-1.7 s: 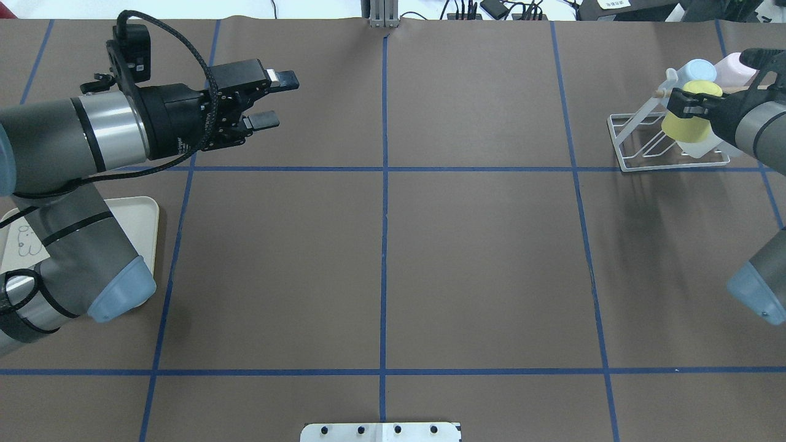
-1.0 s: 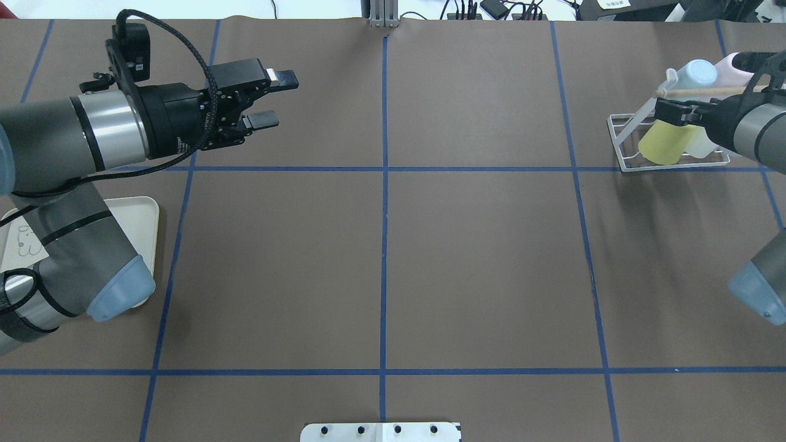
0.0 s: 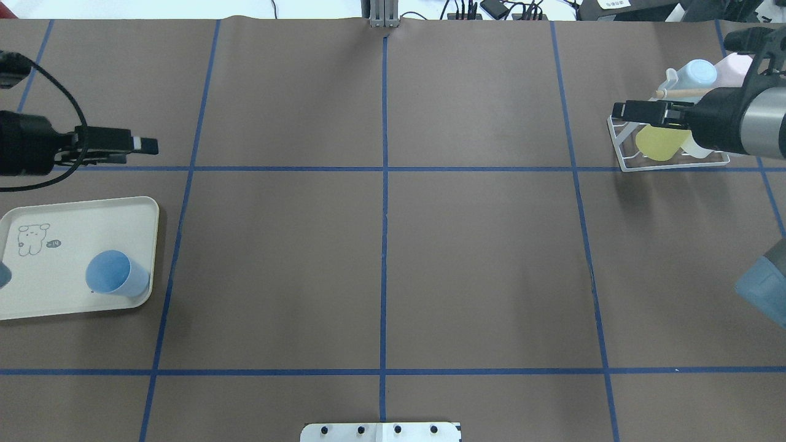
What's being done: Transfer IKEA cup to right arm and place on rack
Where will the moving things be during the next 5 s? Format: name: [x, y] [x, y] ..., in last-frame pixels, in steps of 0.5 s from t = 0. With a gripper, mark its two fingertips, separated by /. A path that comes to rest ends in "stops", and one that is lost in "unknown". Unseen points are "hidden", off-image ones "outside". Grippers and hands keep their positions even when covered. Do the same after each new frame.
light blue cup: [118, 274] [118, 274] [118, 274] [118, 274] [118, 274] [118, 274] [114, 270] [105, 244] [105, 161] [172, 119] [238, 77]
robot's left gripper: [128, 157]/[157, 149] [65, 202]/[105, 206] [62, 253]/[106, 262] [65, 269]/[106, 277] [76, 269]/[110, 275] [83, 271]/[110, 276] [97, 273]/[100, 273] [76, 246]/[77, 246] [85, 159]/[86, 159] [164, 103]/[164, 102] [247, 87]/[247, 86]
robot's right gripper: [614, 110]/[658, 114] [572, 92]/[610, 110] [559, 95]/[596, 114] [555, 95]/[592, 115] [554, 95]/[592, 115] [555, 96]/[592, 116] [554, 96]/[591, 115] [552, 98]/[589, 117] [551, 97]/[588, 117] [549, 94]/[585, 115] [522, 65]/[555, 96]

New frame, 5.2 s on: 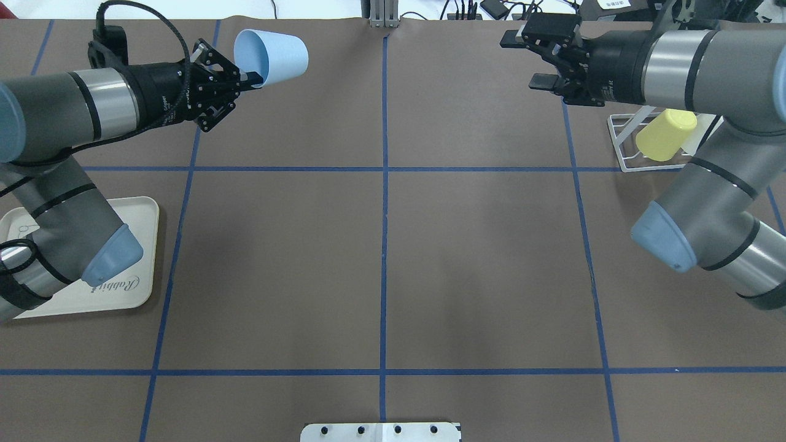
light blue cup: [270, 56] [284, 69] [319, 87] [362, 97] [387, 94] [403, 98] [419, 101] [433, 103] stops
robot's left gripper: [259, 81]/[259, 80] [273, 95]/[272, 94] [320, 116]/[320, 115] [365, 127]/[364, 126] [389, 122]/[389, 121] [407, 122]/[406, 121] [419, 130]/[418, 129] [433, 133]/[432, 132] stops
robot's right gripper: [503, 42]/[530, 81] [474, 31]/[486, 77] [455, 44]/[459, 91] [449, 59]/[453, 103] [443, 61]/[447, 105] [438, 59]/[443, 104] stops

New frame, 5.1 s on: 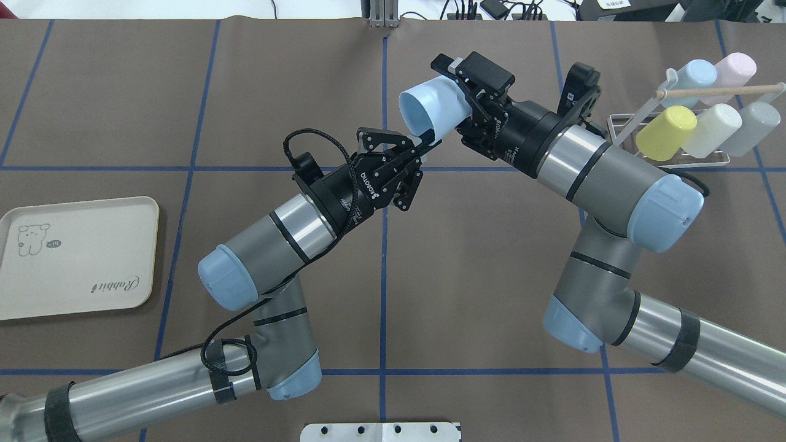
light blue cup: [436, 108] [436, 108] [447, 96] [488, 61] [541, 44] [600, 40] [660, 35] [682, 38] [670, 56] [665, 68] [662, 78]
robot's left gripper: [437, 135]/[436, 134] [439, 141]/[434, 127] [437, 159]/[416, 107] [423, 138]/[402, 86] [400, 139]/[391, 93] [359, 130]/[365, 91] [295, 141]/[312, 112] [278, 144]/[296, 117] stops
robot's right gripper: [435, 62]/[440, 107] [432, 66]/[435, 99] [435, 59]/[438, 92] [474, 22]/[476, 57] outside/[563, 17] outside outside/[702, 3] [672, 16]/[709, 19] [655, 39]/[692, 41] [658, 53]/[695, 55] [658, 58]/[694, 60]

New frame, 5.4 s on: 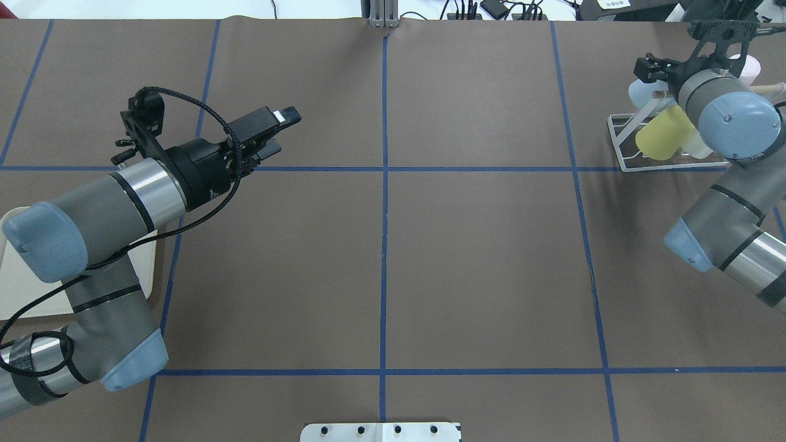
robot's left gripper: [279, 142]/[296, 115] [265, 127]/[287, 99] [175, 87]/[216, 81] [19, 43]/[67, 66] outside outside outside outside outside outside outside
robot's right gripper: [649, 59]/[698, 60] [656, 48]/[707, 46] [742, 28]/outside outside outside outside outside outside outside outside outside

